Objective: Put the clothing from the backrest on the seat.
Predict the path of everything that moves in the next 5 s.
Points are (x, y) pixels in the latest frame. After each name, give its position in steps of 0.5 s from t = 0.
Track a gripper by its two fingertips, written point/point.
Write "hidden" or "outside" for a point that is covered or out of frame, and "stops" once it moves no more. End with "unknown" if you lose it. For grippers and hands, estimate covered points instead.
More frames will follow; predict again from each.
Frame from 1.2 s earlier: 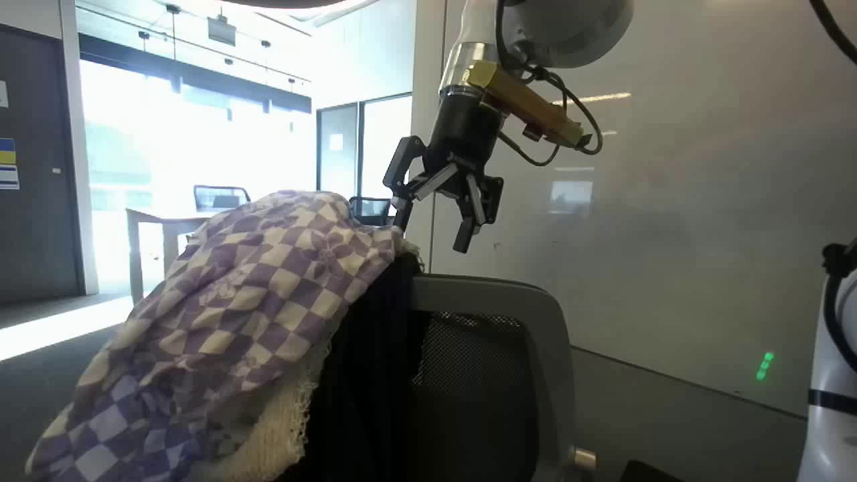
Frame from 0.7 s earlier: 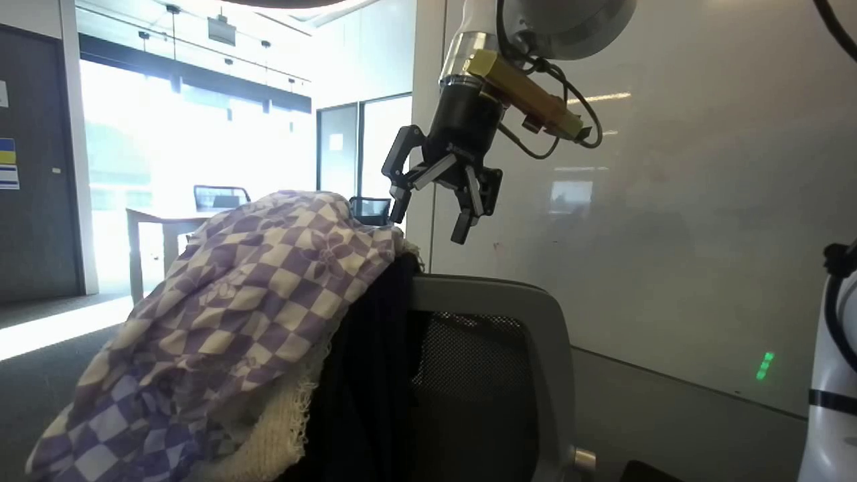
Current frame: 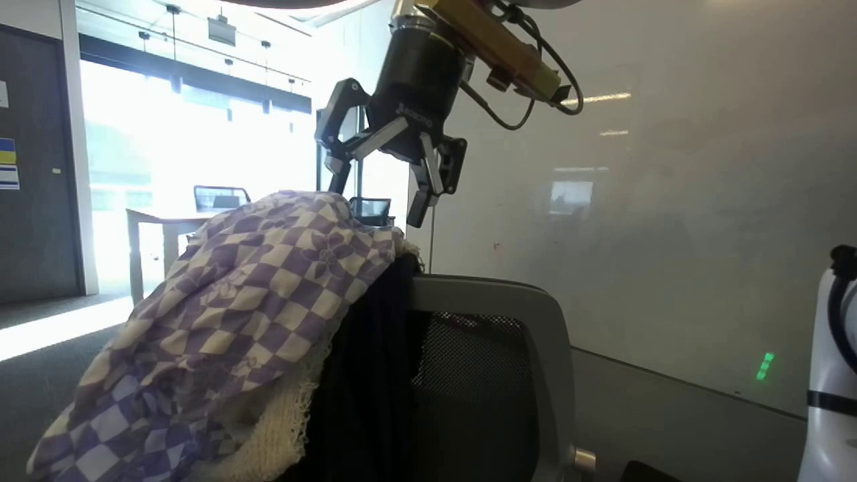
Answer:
purple and white checkered cloth: (214, 328) (224, 334) (245, 337) (221, 327) (263, 246) (304, 166) (345, 108) (379, 195) (414, 282) (432, 346) (430, 385)
cream knitted cloth: (279, 399) (282, 404) (288, 411) (264, 393) (284, 296) (304, 199) (321, 115) hidden hidden hidden hidden
dark garment: (356, 375) (356, 375) (357, 375) (336, 366) (322, 310) (307, 253) (301, 214) (349, 280) (397, 346) (419, 393) (411, 416)
gripper: (410, 224)/(336, 204) (374, 250)/(283, 233) (353, 275)/(275, 264) (322, 252)/(290, 245) (310, 201)/(281, 193) (344, 90)/(322, 82) (391, 27)/(374, 19) (420, 38)/(403, 33) (443, 186)/(428, 187) (451, 292)/(438, 296) (453, 356)/(440, 359)

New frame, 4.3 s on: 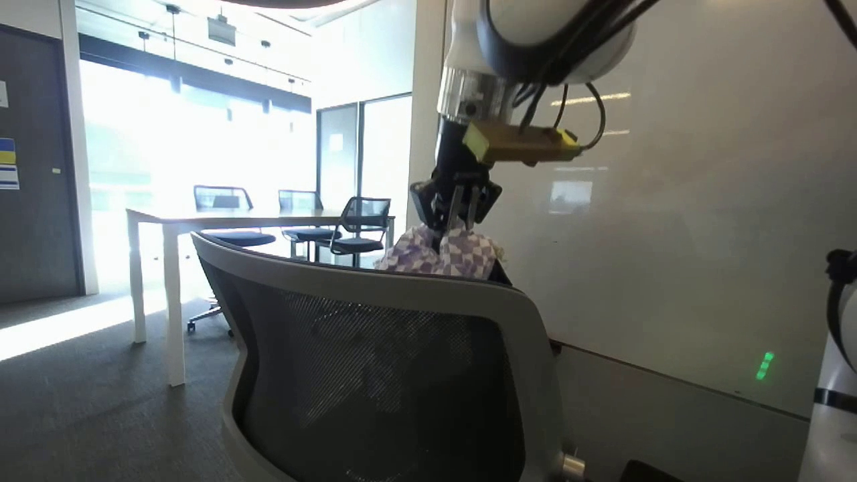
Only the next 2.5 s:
purple and white checkered cloth: (433, 328) (431, 367) (430, 405) (428, 432) stops
dark garment: (423, 382) (415, 405) (407, 429) (402, 445) stops
gripper: (453, 248)/(439, 251) (451, 331)/(438, 335) (449, 380)/(436, 382) (435, 412)/(423, 412) (433, 409)/(403, 408) (425, 336)/(379, 340)

